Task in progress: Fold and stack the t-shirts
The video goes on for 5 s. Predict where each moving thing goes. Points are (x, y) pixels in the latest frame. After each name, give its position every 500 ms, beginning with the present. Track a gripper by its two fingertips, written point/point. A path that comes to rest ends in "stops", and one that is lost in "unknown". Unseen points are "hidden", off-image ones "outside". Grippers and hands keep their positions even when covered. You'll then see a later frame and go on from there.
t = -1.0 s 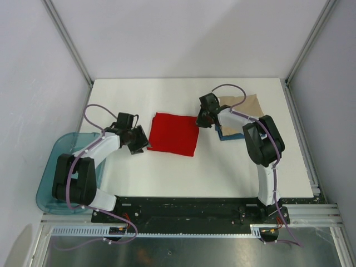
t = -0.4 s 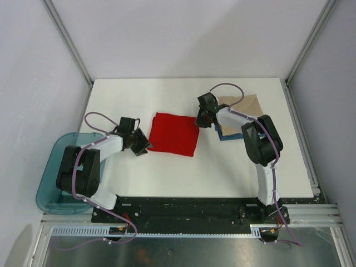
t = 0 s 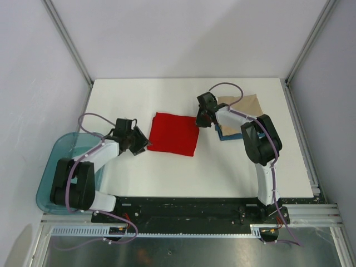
red folded t-shirt: (174, 134) (174, 134) (174, 134) (175, 132) (179, 127) (199, 114) (227, 103) (241, 101) (244, 102) (243, 105) (241, 109)
robot's left gripper: (145, 149)/(151, 144) (145, 151)/(150, 146) (147, 149)/(149, 146) (149, 139)/(149, 139) (156, 129)/(156, 129) (175, 118)/(175, 118) (207, 109)/(207, 109) (226, 108)/(226, 108) (227, 112)/(227, 112) (223, 126)/(223, 126) (224, 129)/(224, 129)
robot's right gripper: (197, 126)/(197, 126) (198, 126)/(198, 126) (197, 126)/(197, 126) (195, 122)/(195, 122) (193, 114)/(193, 114) (213, 99)/(213, 99) (243, 90)/(243, 90) (254, 84)/(254, 84) (258, 86)/(258, 86) (258, 90)/(258, 90) (260, 85)/(268, 90)

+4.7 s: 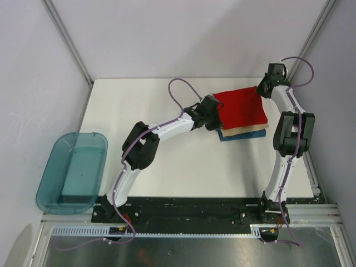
red folded t-shirt: (241, 108) (241, 110) (240, 111) (239, 111) (239, 110) (239, 110) (242, 106) (252, 95) (257, 91) stops
tan folded t-shirt: (241, 115) (241, 115) (241, 115) (240, 115) (240, 114) (239, 114) (242, 110) (252, 99) (256, 95) stops
blue folded t-shirt: (239, 121) (239, 122) (239, 122) (239, 121) (239, 120) (239, 119) (241, 115) (251, 104) (255, 100) stops
robot's left gripper: (223, 127)/(223, 127) (224, 129)/(224, 129) (223, 131)/(224, 130) (219, 131)/(224, 129) (195, 124)/(201, 122) (177, 126)/(183, 123) (175, 125)/(181, 122) (173, 124)/(179, 121) (174, 125)/(179, 122) (170, 130)/(176, 127) (153, 138)/(169, 135)
robot's right gripper: (258, 92)/(260, 93) (260, 85)/(268, 90) (244, 119)/(249, 122) (245, 119)/(252, 124) (222, 133)/(231, 137) (218, 139)/(226, 144) (222, 127)/(228, 133) (234, 113)/(239, 120) (238, 110)/(243, 116) (230, 112)/(236, 118) (211, 118)/(225, 126)

